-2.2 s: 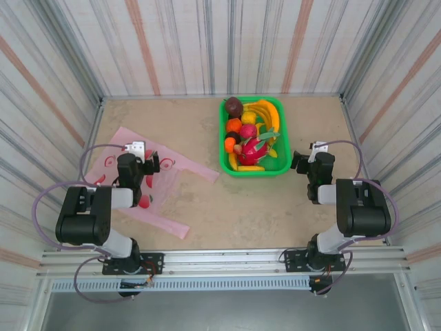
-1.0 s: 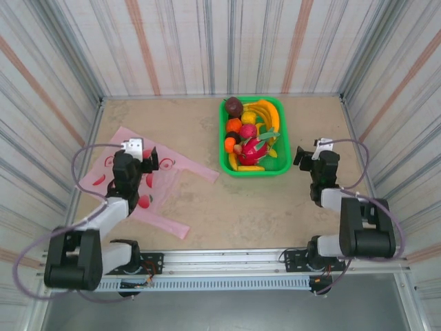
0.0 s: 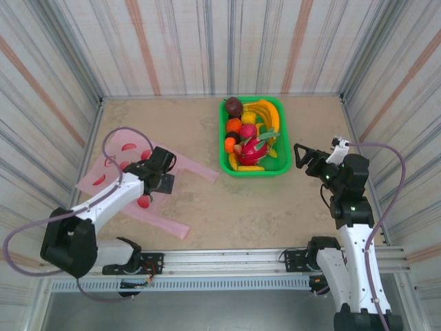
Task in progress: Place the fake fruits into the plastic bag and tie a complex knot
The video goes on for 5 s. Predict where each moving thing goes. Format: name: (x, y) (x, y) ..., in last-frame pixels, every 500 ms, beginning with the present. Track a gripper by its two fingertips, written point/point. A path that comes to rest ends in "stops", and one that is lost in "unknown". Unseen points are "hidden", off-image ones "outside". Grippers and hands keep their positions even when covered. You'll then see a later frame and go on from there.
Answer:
pink plastic bag: (139, 177) (139, 177) (139, 177) (139, 177) (138, 175) (142, 170) (152, 162) (172, 166) (181, 166) (183, 167) (190, 164)
robot's left gripper: (144, 179)/(166, 183) (154, 178)/(171, 183) (159, 181)/(174, 186) (157, 183)/(172, 189) (161, 185)/(165, 187) (152, 160)/(152, 160) (151, 144)/(151, 144) (163, 139)/(163, 139) (167, 140)/(167, 140) (154, 145)/(154, 145) (143, 143)/(144, 142)
robot's right gripper: (296, 146)/(315, 151) (295, 148)/(314, 155) (294, 148)/(314, 155) (294, 149)/(314, 155) (294, 149)/(314, 155) (287, 149)/(307, 154) (239, 156)/(255, 153) (200, 164)/(218, 156) (189, 154)/(208, 146) (217, 144)/(217, 144) (244, 152)/(244, 152)

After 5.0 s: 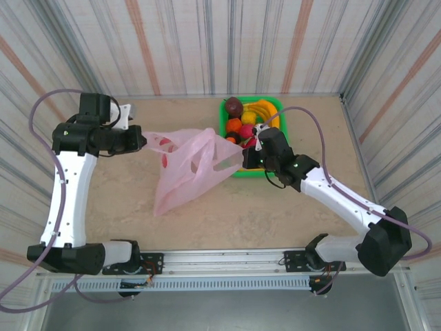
pink plastic bag: (191, 164) (191, 162) (193, 164) (192, 165) (188, 164) (187, 166) (187, 169) (180, 175) (164, 184) (156, 186) (159, 185)
robot's left gripper: (145, 142)/(146, 142) (148, 142)/(164, 136) (159, 162)/(179, 151) (170, 163)/(192, 155) (163, 166)/(178, 162) (148, 160)/(148, 160) (159, 158)/(159, 158) (161, 155)/(161, 155) (146, 152)/(146, 152) (137, 156)/(137, 156) (139, 156)/(139, 156)
robot's right gripper: (243, 152)/(243, 152) (233, 155)/(233, 155) (228, 154)/(228, 154) (228, 155)/(228, 155) (235, 154)/(235, 154) (242, 155)/(242, 155) (229, 159)/(236, 157) (239, 165)/(258, 157) (250, 157)/(273, 156) (231, 145)/(251, 136) (230, 152)/(239, 133)

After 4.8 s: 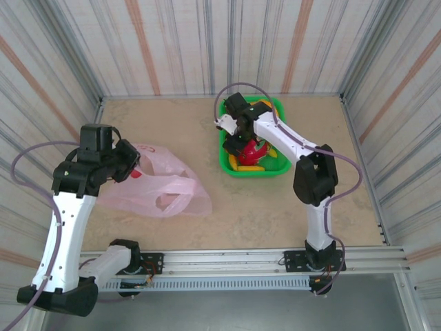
pink plastic bag: (157, 185) (163, 184) (162, 186) (163, 186) (167, 187) (171, 186) (178, 185) (178, 184) (177, 180) (171, 173) (182, 171)
small orange fruit: hidden hidden hidden hidden hidden (248, 142) (226, 176) (191, 174) (173, 169) (171, 164) (181, 163)
robot's left gripper: (138, 156)/(138, 156) (139, 156)/(139, 156) (141, 157)/(141, 157) (142, 158)/(142, 158) (145, 158)/(145, 158) (156, 155)/(156, 155) (161, 154)/(161, 154) (165, 155)/(165, 155) (163, 156)/(163, 156) (164, 154)/(164, 154) (172, 153)/(172, 153)
robot's right gripper: (231, 152)/(243, 135) (229, 152)/(235, 133) (228, 154)/(233, 139) (229, 151)/(232, 139) (233, 136)/(240, 124) (242, 145)/(253, 137) (220, 192)/(229, 185) (183, 191)/(192, 185) (164, 172)/(173, 167) (165, 169)/(175, 165) (172, 167)/(181, 163)

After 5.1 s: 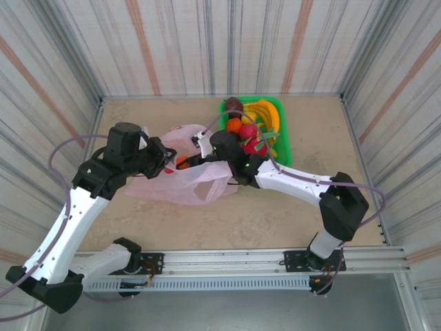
pink plastic bag: (185, 170) (199, 169) (200, 169) (200, 168) (198, 169) (192, 174) (179, 178) (171, 182) stops
small orange fruit: (183, 163) (197, 165) hidden hidden hidden hidden hidden hidden hidden hidden hidden
robot's left gripper: (175, 153)/(175, 153) (190, 152)/(190, 152) (191, 152)/(191, 152) (187, 152)/(187, 152) (178, 153)/(178, 153) (166, 154)/(166, 154) (152, 155)/(152, 155) (148, 159)/(148, 159) stops
robot's right gripper: (176, 168)/(186, 164) (191, 170)/(202, 165) (198, 175)/(215, 168) (199, 175)/(218, 168) (203, 175)/(223, 166) (224, 164)/(245, 158) (236, 159)/(258, 156) (238, 153)/(262, 151) (253, 145)/(274, 157) (252, 143)/(272, 157) (249, 141)/(267, 154)

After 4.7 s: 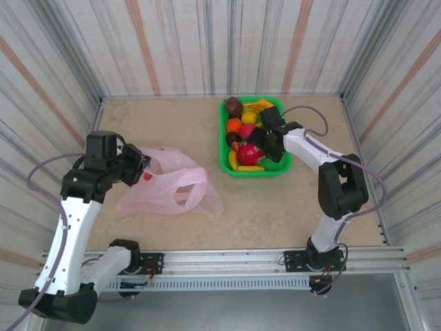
pink plastic bag: (170, 185) (170, 185) (170, 185) (170, 187) (171, 188) (171, 188) (172, 188) (181, 184) (190, 180) (192, 175) (193, 173)
red dragon fruit: (252, 152) (250, 151) (249, 151) (250, 151) (252, 152) (258, 144) (266, 143) (270, 147) (274, 151) (268, 154) (248, 166)
robot's left gripper: (149, 159)/(149, 159) (149, 159)/(149, 159) (150, 159)/(150, 159) (151, 160)/(151, 160) (151, 160)/(151, 160) (153, 160)/(153, 160) (154, 160)/(154, 160) (162, 159)/(162, 159) (173, 148)/(173, 148) (183, 141)/(183, 141) (181, 141)/(181, 141)
robot's right gripper: (251, 142)/(270, 155) (248, 141)/(266, 154) (245, 140)/(263, 153) (247, 141)/(262, 154) (249, 139)/(264, 152) (258, 130)/(272, 145) (267, 129)/(280, 145) (275, 132)/(287, 150) (276, 137)/(288, 155) (271, 138)/(283, 155) (244, 151)/(260, 164)

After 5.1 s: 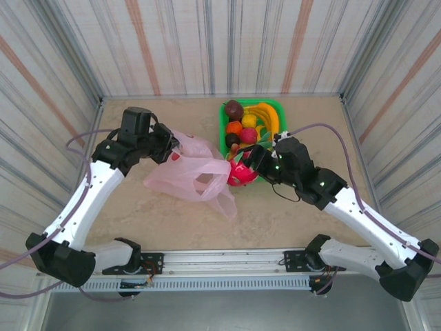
pink plastic bag: (193, 173) (190, 172) (180, 169) (181, 168) (182, 172) (180, 176) (181, 178) (183, 180) (185, 179) stops
red dragon fruit: (243, 168) (218, 172) (200, 170) (198, 167) (192, 164) (189, 162) (191, 167) (194, 173) (192, 170) (192, 170) hidden
robot's left gripper: (180, 141)/(180, 141) (180, 143)/(180, 143) (178, 146)/(178, 146) (177, 147)/(177, 147) (179, 148)/(179, 148) (176, 150)/(176, 150) (181, 153)/(181, 153) (187, 154)/(187, 154) (188, 148)/(188, 148) (188, 146)/(188, 146) (181, 155)/(181, 155)
robot's right gripper: (239, 153)/(255, 165) (211, 159)/(229, 167) (192, 159)/(213, 164) (191, 156)/(213, 159) (183, 161)/(205, 162) (180, 154)/(201, 156) (182, 173)/(202, 171) (179, 177)/(198, 169) (173, 175)/(192, 166) (174, 168)/(194, 160) (173, 163)/(196, 155)

